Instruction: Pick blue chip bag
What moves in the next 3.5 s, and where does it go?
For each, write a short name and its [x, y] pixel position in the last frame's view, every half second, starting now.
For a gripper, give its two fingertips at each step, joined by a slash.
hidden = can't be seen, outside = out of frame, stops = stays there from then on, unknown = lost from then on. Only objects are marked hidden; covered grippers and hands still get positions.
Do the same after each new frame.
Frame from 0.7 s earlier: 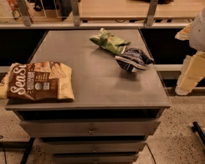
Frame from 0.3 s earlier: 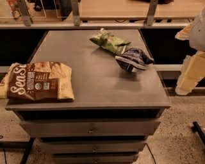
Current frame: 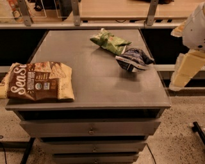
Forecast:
blue chip bag: [134, 60] [134, 60] [134, 60] [134, 60] [133, 60] [132, 60] [136, 59] [145, 47]
robot gripper: [174, 89]/[172, 34] [161, 84]/[161, 34] [150, 82]/[151, 37] [139, 82]/[142, 41] [133, 78]/[137, 46] [131, 72]/[133, 52] [136, 65]/[137, 51] [146, 52]/[147, 38]

